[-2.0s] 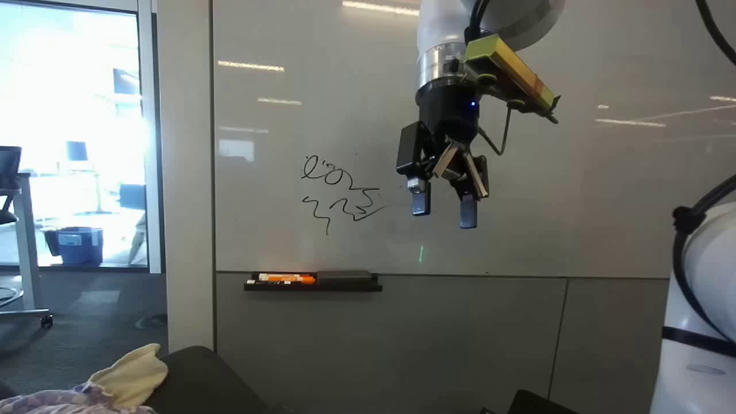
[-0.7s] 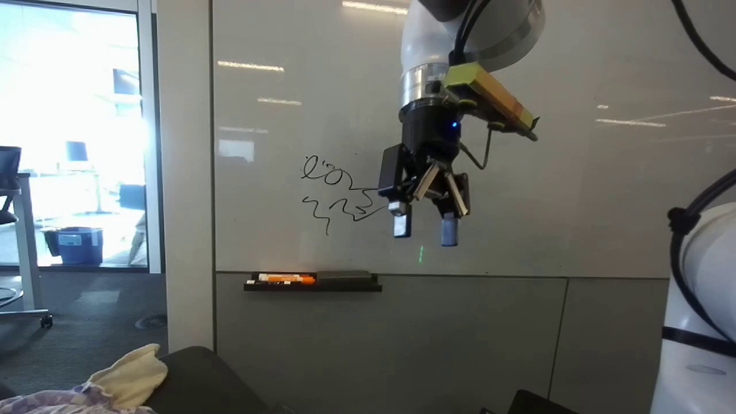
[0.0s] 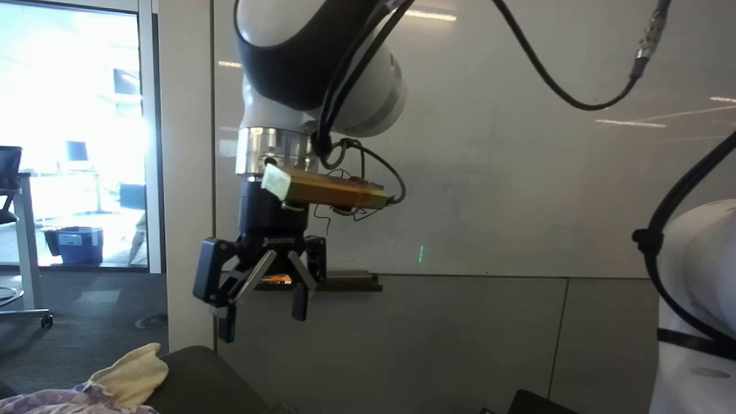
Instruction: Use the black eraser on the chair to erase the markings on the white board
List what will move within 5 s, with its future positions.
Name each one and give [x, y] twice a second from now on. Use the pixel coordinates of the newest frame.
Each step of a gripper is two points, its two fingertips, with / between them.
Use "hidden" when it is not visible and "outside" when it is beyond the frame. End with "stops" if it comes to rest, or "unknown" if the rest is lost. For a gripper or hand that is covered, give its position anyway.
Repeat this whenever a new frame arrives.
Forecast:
gripper: [298, 318]/[232, 338] [273, 332]/[207, 358] [268, 352]/[198, 367] [265, 378]/[198, 380] [262, 397]/[208, 383] outside/[216, 408] outside/[231, 413] outside outside outside [268, 406]/[241, 397]

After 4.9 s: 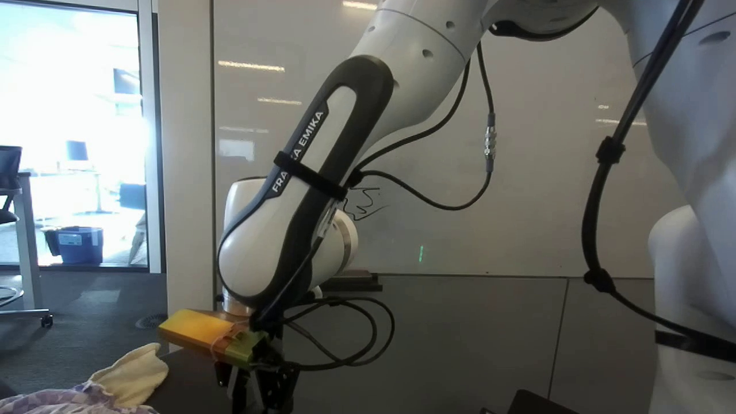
black eraser: hidden hidden [278, 235] [285, 210] [291, 185] [294, 171] hidden hidden hidden hidden hidden
gripper: outside/[241, 413] [275, 339]/[244, 333] [297, 223]/[265, 219] [292, 189]/[263, 188] [306, 166]/[281, 167] [301, 177]/[277, 176] [297, 177]/[273, 176] [304, 185]/[281, 183] [301, 179]/[279, 176] [304, 182]/[282, 179] [321, 185]/[301, 181]

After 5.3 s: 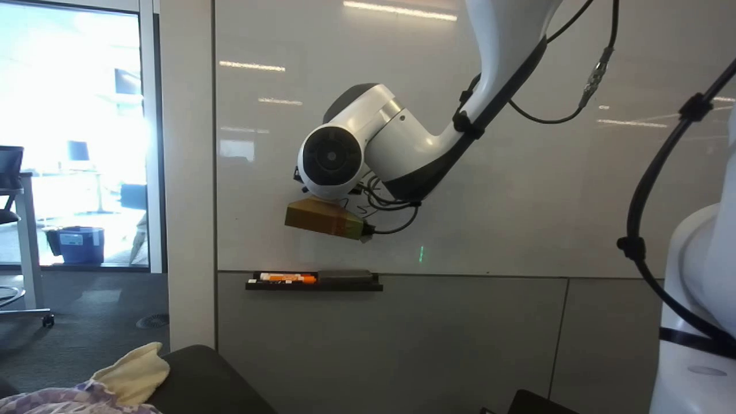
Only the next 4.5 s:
black eraser: hidden hidden hidden hidden hidden hidden [305, 204] [288, 233] [256, 348] [246, 400]
gripper: [336, 187]/[316, 183] [352, 194]/[333, 187] [355, 195]/[335, 188] [385, 215]/[366, 208] [393, 215]/[375, 208] [372, 209]/[353, 202] [322, 209]/[303, 199] [298, 229]/[275, 218] [270, 334]/[238, 328] outside

